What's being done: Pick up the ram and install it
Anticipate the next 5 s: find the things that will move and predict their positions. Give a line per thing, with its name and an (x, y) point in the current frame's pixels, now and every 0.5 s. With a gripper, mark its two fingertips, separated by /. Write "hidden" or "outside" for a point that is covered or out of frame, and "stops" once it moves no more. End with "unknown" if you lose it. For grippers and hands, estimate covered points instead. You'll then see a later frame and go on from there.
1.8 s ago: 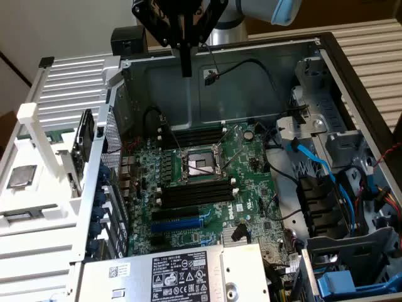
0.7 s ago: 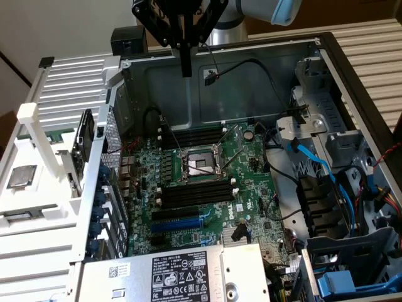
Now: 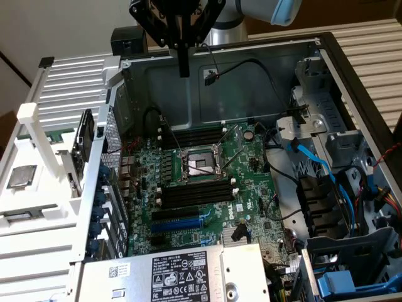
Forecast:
black robot gripper: (182, 77)/(187, 77) (165, 80)/(170, 79) (147, 82)/(152, 81) (128, 85)/(133, 84) (107, 87)/(112, 87) (82, 91)/(88, 90) (67, 93)/(73, 92) (55, 95)/(61, 94) (43, 96)/(49, 96) (34, 98)/(40, 97) (25, 99)/(31, 98)

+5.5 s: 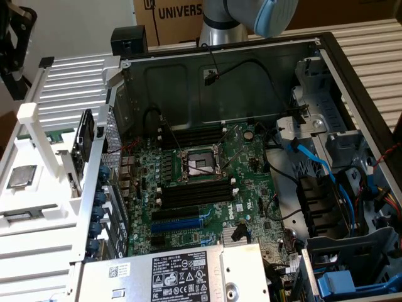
black robot gripper: (16, 100)/(22, 99) (16, 100)/(22, 99) (16, 100)/(21, 99) (15, 100)/(21, 99) (14, 100)/(19, 99) (12, 101)/(18, 99) (12, 101)/(18, 99) (9, 103)/(15, 102) (6, 107)/(11, 105) (3, 111)/(9, 108) (1, 115)/(6, 112)

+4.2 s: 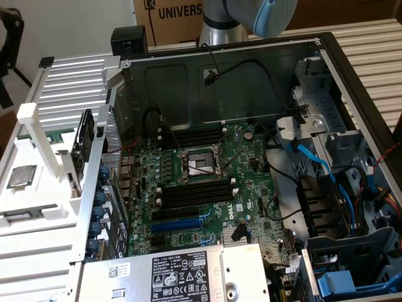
black robot gripper: (4, 108)/(10, 106) (2, 112)/(7, 110) (0, 116)/(5, 114) (0, 121)/(3, 118) (0, 127)/(3, 124) (1, 134)/(5, 130) (1, 139)/(5, 135) (0, 144)/(5, 140) (0, 149)/(5, 145) (0, 154)/(5, 150) (1, 158)/(5, 154)

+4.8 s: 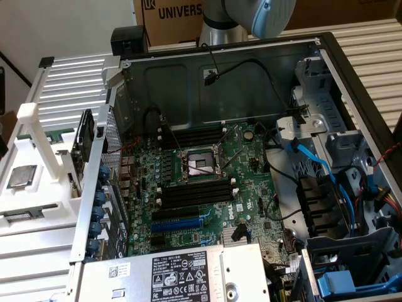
black robot gripper: (0, 157)/(4, 153) (2, 160)/(6, 156) (4, 163)/(7, 158) (5, 166)/(9, 161) (8, 172)/(11, 168) (10, 179)/(13, 175) (12, 185)/(14, 181) (14, 189)/(15, 185) (15, 193)/(17, 189) (16, 197)/(18, 193) (18, 201)/(19, 197)

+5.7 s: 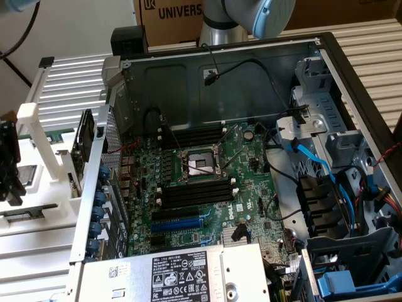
green RAM stick: (27, 213) (27, 213) (27, 213) (27, 213) (27, 213) (27, 213) (27, 213) (26, 211) (22, 204) (18, 194) (12, 184)
black robot gripper: (16, 205)/(21, 194) (20, 207)/(24, 197) (23, 210)/(28, 200) (27, 211)/(31, 202) (29, 213)/(33, 204) (31, 214)/(35, 206) (33, 214)/(35, 209) (33, 212)/(34, 208) (26, 204)/(28, 200) (20, 194)/(22, 191) (14, 184)/(15, 180)

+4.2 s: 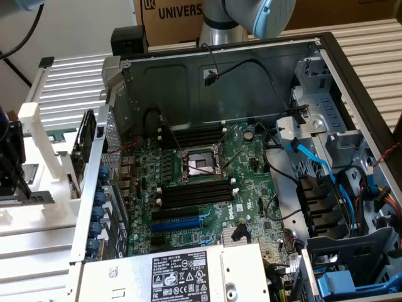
green RAM stick: (21, 201) (16, 190) (10, 180) (5, 169) (0, 159) (0, 150) (0, 142) (0, 134) (2, 126) (9, 115) (17, 105)
black robot gripper: (24, 201)/(26, 197) (18, 190)/(19, 186) (12, 179)/(13, 176) (6, 169)/(6, 165) (0, 158)/(0, 154) (0, 150)/(0, 146) (0, 142)/(1, 138) (0, 134)/(1, 130) (2, 125)/(3, 121) (10, 114)/(12, 111) (19, 104)/(20, 100)

